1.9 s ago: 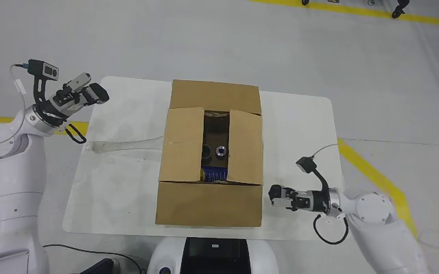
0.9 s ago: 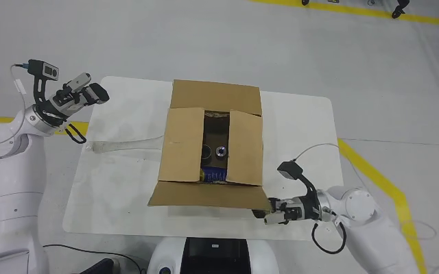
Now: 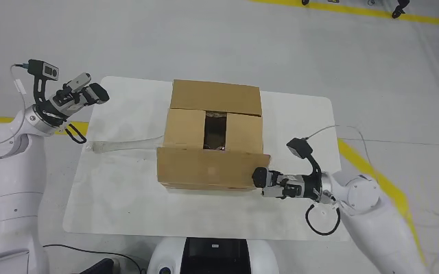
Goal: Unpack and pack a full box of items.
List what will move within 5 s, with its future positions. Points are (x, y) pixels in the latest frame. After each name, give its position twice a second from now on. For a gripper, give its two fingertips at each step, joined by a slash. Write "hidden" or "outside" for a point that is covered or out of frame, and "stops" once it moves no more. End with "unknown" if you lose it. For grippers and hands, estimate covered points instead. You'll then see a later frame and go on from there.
brown cardboard box: (213, 138) (213, 138) (213, 138) (213, 138) (213, 138) (213, 138) (213, 138) (213, 134) (213, 140) (213, 149) (213, 149)
left gripper: (89, 75)/(106, 98) (97, 77)/(111, 99) (137, 82)/(139, 102) (160, 83)/(156, 103) (164, 82)/(160, 103) (167, 80)/(163, 102) (178, 71)/(170, 92) (171, 60)/(170, 83) (162, 74)/(169, 94) (153, 94)/(169, 110) (156, 106)/(167, 123)
right gripper: (262, 192)/(254, 177) (257, 183)/(253, 172) (260, 181)/(256, 171) (261, 183)/(257, 173) (260, 182)/(257, 172) (260, 182)/(257, 172) (260, 182)/(257, 172) (260, 182)/(257, 172) (260, 182)/(257, 172) (260, 182)/(257, 172) (259, 177)/(254, 169)

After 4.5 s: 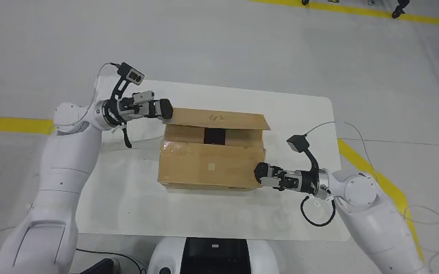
left gripper: (153, 94)/(169, 110) (156, 106)/(167, 123) (154, 106)/(165, 122) (144, 101)/(157, 118) (131, 94)/(148, 111) (125, 94)/(144, 111) (125, 94)/(144, 111) (119, 92)/(137, 109) (122, 106)/(135, 120) (124, 117)/(133, 129) (122, 115)/(131, 129)
right gripper: (260, 182)/(257, 172) (259, 177)/(254, 169) (259, 155)/(255, 155) (260, 145)/(258, 149) (260, 140)/(260, 148) (258, 134)/(261, 147) stops

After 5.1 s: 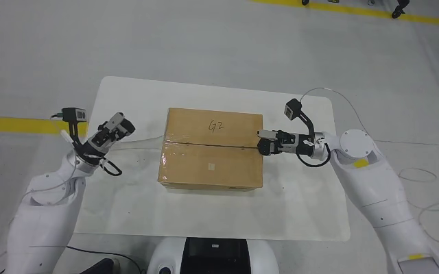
clear packing tape strip: (126, 145) (126, 145) (126, 145) (126, 145) (125, 143) (124, 142) (124, 138) (127, 129) (139, 124) (163, 130) (170, 130)
left gripper: (121, 114)/(131, 129) (124, 126)/(136, 141) (126, 137)/(141, 154) (128, 149)/(146, 166) (128, 146)/(141, 158) (128, 144)/(136, 150) (128, 139)/(132, 142) (134, 130)/(138, 134) (166, 129)/(168, 133) (193, 138)/(192, 140) (200, 140)/(198, 141)

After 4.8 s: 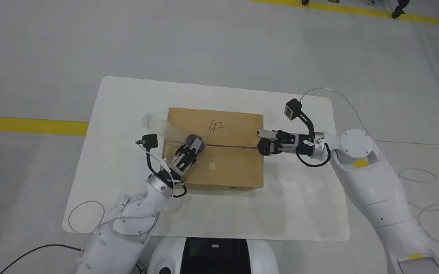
clear packing tape strip: (169, 130) (172, 131) (176, 134) stops
left gripper: (199, 140)/(197, 140) (201, 140)/(199, 141) (209, 137)/(195, 141) (202, 134)/(187, 140) (192, 131)/(176, 137) (173, 131)/(158, 139) (127, 126)/(120, 136) (99, 122)/(94, 133) (78, 119)/(72, 131) (69, 116)/(64, 129) (69, 116)/(64, 129)
right gripper: (258, 133)/(261, 147) (258, 133)/(261, 147) (258, 133)/(261, 147) (258, 133)/(261, 147) (258, 133)/(261, 147) (258, 133)/(261, 147) (258, 133)/(261, 147) (250, 134)/(254, 147) (241, 135)/(246, 148) (206, 134)/(214, 148) (178, 137)/(193, 152)

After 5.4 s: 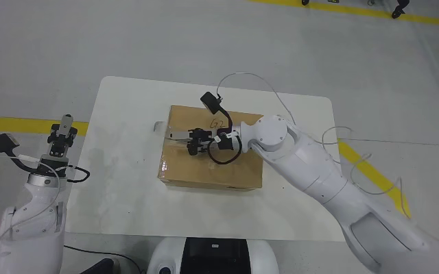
clear packing tape strip: (179, 136) (192, 137) (198, 134) (198, 134) (196, 134) (197, 134) (202, 137) (208, 142) (210, 144) (212, 146) (213, 147)
right gripper: (170, 135)/(191, 149) (190, 134)/(207, 149) (203, 130)/(219, 146) (181, 130)/(197, 146) (163, 128)/(181, 144) (164, 126)/(182, 144) (175, 129)/(194, 145) (189, 130)/(207, 146) (209, 130)/(226, 147) (229, 131)/(244, 149) (249, 131)/(262, 150)

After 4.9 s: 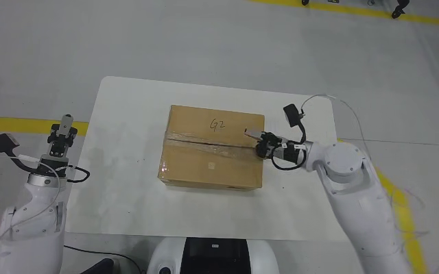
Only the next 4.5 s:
right gripper: (246, 131)/(259, 151) (262, 132)/(271, 149) (273, 137)/(279, 152) (270, 148)/(275, 160) (262, 154)/(266, 163) (261, 155)/(267, 164) (261, 155)/(268, 163) (265, 155)/(268, 157) (263, 149)/(266, 152) (261, 144)/(264, 147)

